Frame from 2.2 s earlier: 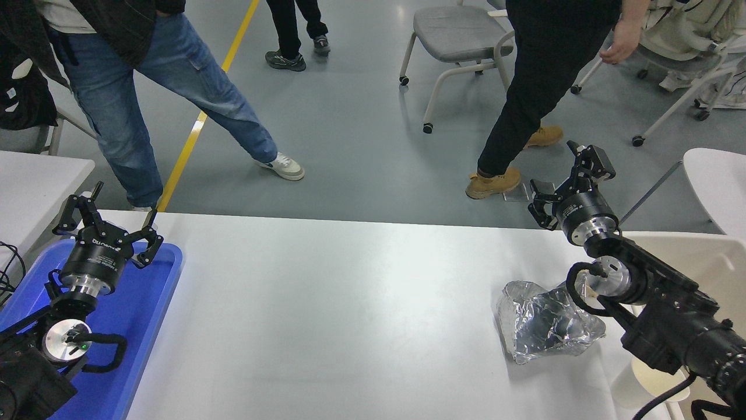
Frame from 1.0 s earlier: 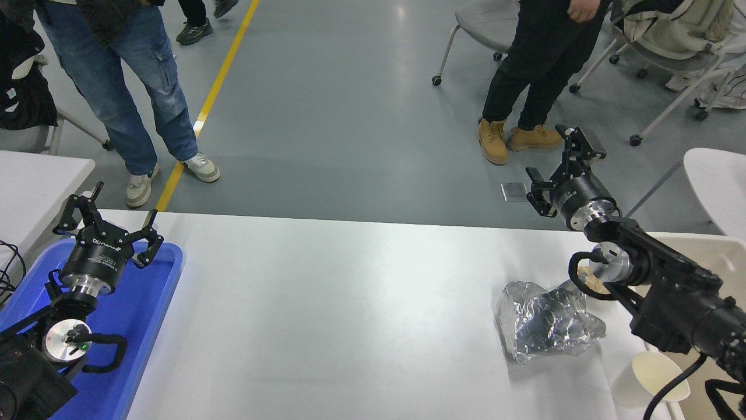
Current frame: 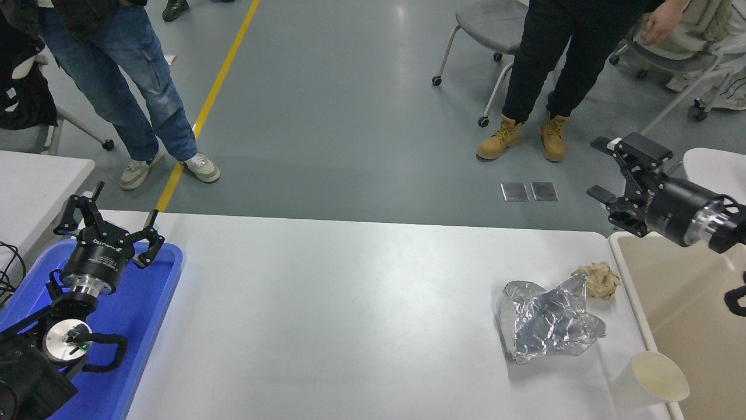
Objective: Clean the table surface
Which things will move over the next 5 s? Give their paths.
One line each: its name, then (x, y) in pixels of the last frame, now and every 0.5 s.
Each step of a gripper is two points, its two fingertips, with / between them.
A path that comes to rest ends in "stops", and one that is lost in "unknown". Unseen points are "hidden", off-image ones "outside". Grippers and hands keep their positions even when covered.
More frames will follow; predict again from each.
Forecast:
white paper cup: (649, 381) (649, 381) (649, 381) (649, 381) (649, 381) (649, 381) (649, 381) (648, 381) (650, 387) (694, 383) (739, 349)
robot's right gripper: (591, 138)/(586, 181) (646, 207)/(657, 245) (700, 314)/(740, 345) (705, 359)/outside (665, 365)/(712, 395) (644, 370)/(690, 397) (649, 372)/(691, 397) (647, 386)/(661, 394) (658, 400)/(658, 400) (700, 397)/(700, 397) outside

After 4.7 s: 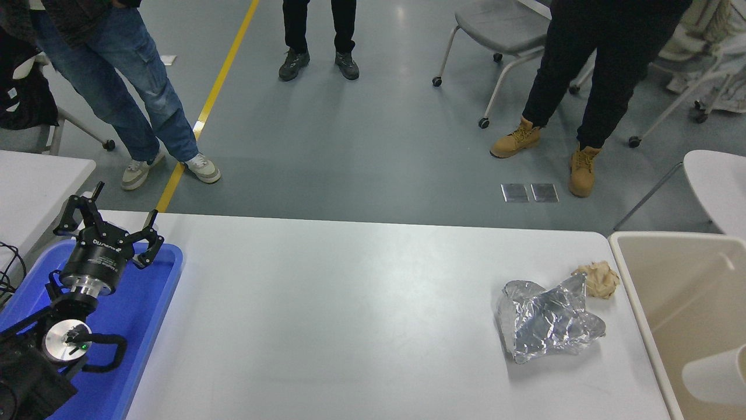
white paper cup: (722, 378) (745, 339) hidden hidden hidden (731, 284) (698, 295) hidden hidden hidden hidden
robot's right gripper: (743, 389)/(743, 389) outside outside outside outside (729, 295)/(729, 295) (699, 305)/(699, 305) (692, 285)/(713, 329) (739, 279)/outside (724, 235)/(723, 281) (649, 177)/(631, 222)

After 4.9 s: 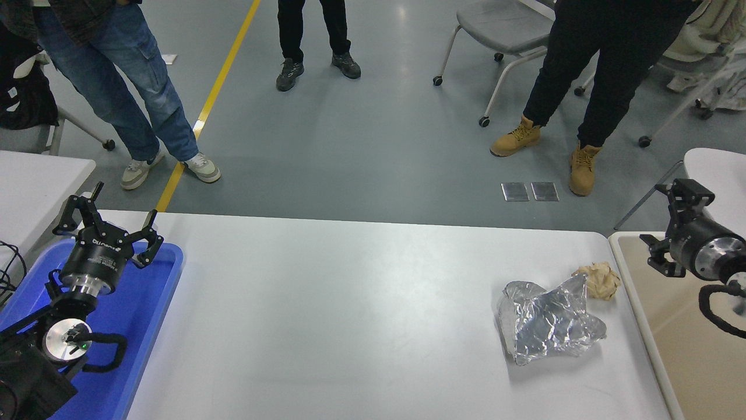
robot's right gripper: (665, 188)/(650, 233) (586, 165)/(560, 206) (554, 171)/(525, 209) (553, 179)/(532, 219) (561, 211)/(570, 248) (567, 287)/(601, 294) (576, 299)/(615, 290) (569, 313)/(606, 302) (558, 315)/(593, 305) (554, 315)/(586, 307) (565, 315)/(588, 309)

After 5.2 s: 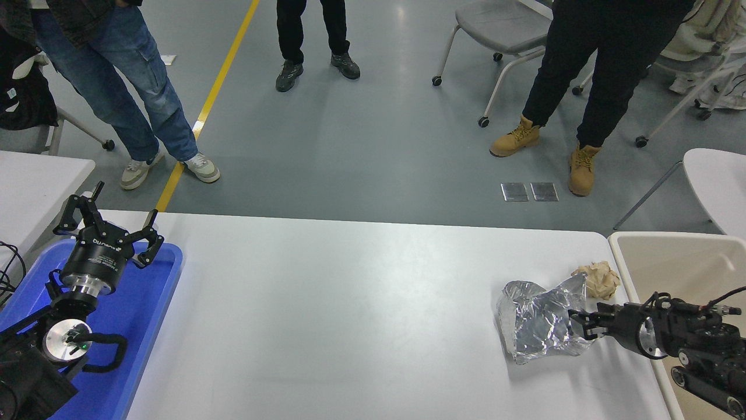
crumpled silver foil bag: (545, 320) (534, 313) (534, 317) (560, 289) (619, 254) (656, 217) (685, 197) (721, 176) (740, 178) (731, 215) (710, 259)
robot's right gripper: (567, 315)/(587, 310) (564, 321)/(564, 321) (565, 320)/(565, 320) (595, 294)/(595, 294) (659, 260)/(659, 260) (701, 225)/(701, 225) (727, 211)/(727, 211) outside outside outside (744, 297)/(744, 297)

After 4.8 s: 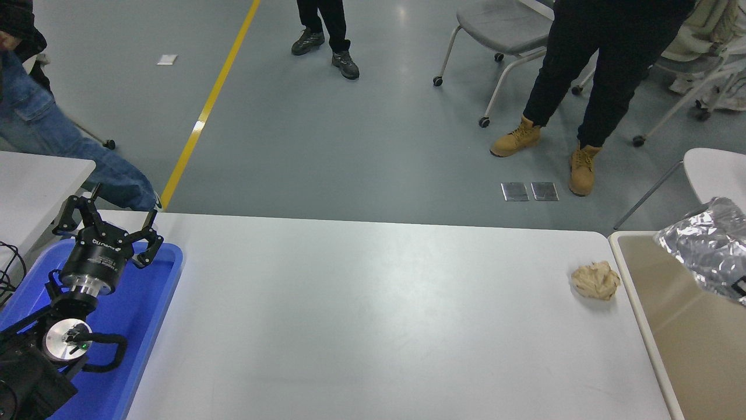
crumpled silver foil bag: (716, 251) (700, 274) hidden hidden hidden hidden hidden hidden hidden hidden hidden
robot's right gripper: outside (731, 310)/(733, 312) (722, 298)/outside outside (672, 206)/(674, 250) (596, 178)/(576, 219) (537, 179)/(513, 217) (529, 182)/(507, 221) (547, 180)/(551, 219) (540, 229)/(577, 236) (562, 263)/(603, 254)

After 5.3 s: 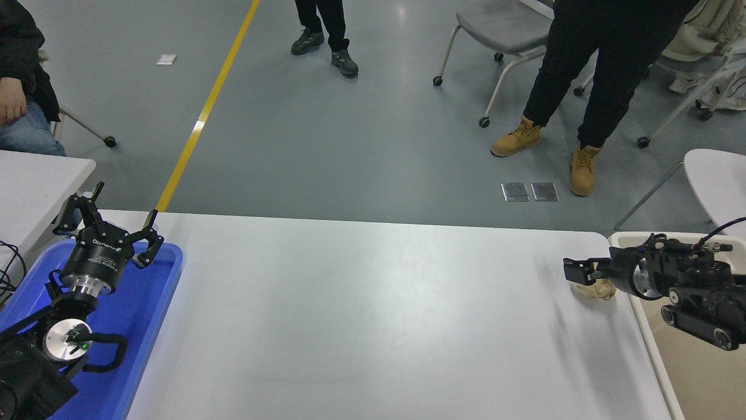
crumpled brown paper ball: (596, 281) (596, 281) (594, 280) (592, 283) (595, 284) (606, 274) (644, 246) (716, 202) (735, 187) hidden hidden
robot's right gripper: (561, 266)/(603, 255) (575, 280)/(617, 267) (568, 287)/(610, 275) (568, 286)/(597, 278) (585, 285)/(585, 285) (589, 275)/(589, 275) (625, 246)/(625, 246) (705, 193)/(705, 193) (737, 172)/(737, 172) outside outside

